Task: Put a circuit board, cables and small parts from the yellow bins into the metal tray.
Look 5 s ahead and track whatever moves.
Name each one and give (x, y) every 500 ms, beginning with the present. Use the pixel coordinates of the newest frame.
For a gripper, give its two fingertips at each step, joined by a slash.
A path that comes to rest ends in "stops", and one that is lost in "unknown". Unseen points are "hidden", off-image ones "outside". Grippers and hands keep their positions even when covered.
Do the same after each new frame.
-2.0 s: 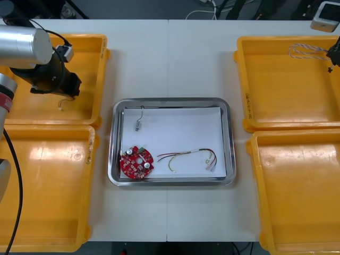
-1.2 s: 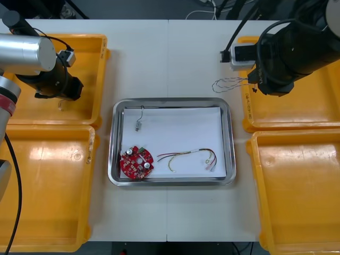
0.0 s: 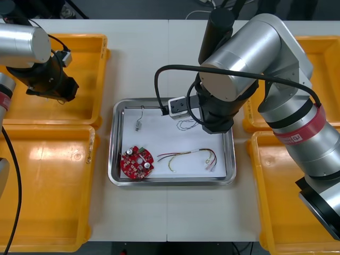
twisted black and white cable: (202, 123) (197, 122) (192, 123) stops
small metal part with thin wires: (60, 97) (52, 89) (49, 78) (60, 69) (70, 73) (70, 74) (79, 77) (97, 88) (118, 103) (133, 112) (139, 121)
robot's left gripper: (68, 98)/(65, 98) (62, 91)/(58, 90) (59, 79)/(56, 78) (70, 68)/(66, 67) (79, 72)/(75, 71) (80, 72)/(76, 72) (85, 75)/(81, 74) (107, 86)/(103, 86) (126, 102)/(122, 101) (139, 109)/(136, 109) (145, 117)/(142, 117)
robot's right gripper: (207, 118)/(207, 118) (199, 118)/(199, 118) (194, 119)/(193, 119) (195, 128)/(194, 121) (200, 134)/(198, 118) (210, 118)/(209, 100) (234, 101)/(239, 82) (260, 103)/(272, 87) (283, 105)/(301, 97) (307, 113)/(328, 111) (328, 130)/outside

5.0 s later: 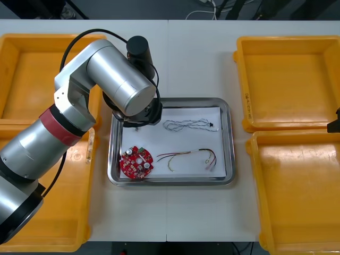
robot's left gripper: (145, 117)/(142, 117) (146, 123)/(142, 123) (152, 121)/(140, 120) (155, 120)/(139, 119) (152, 123)/(136, 121) (140, 112)/(122, 111) (123, 91)/(104, 92) (91, 89)/(72, 90) (68, 99)/(50, 96) (50, 113)/(31, 111) (33, 125)/(13, 123)
robot's right gripper: (328, 130)/outside (337, 134)/outside (333, 135)/outside (326, 143)/outside (329, 144)/outside (333, 147)/outside (336, 148)/outside (335, 144)/outside (332, 142)/outside stops

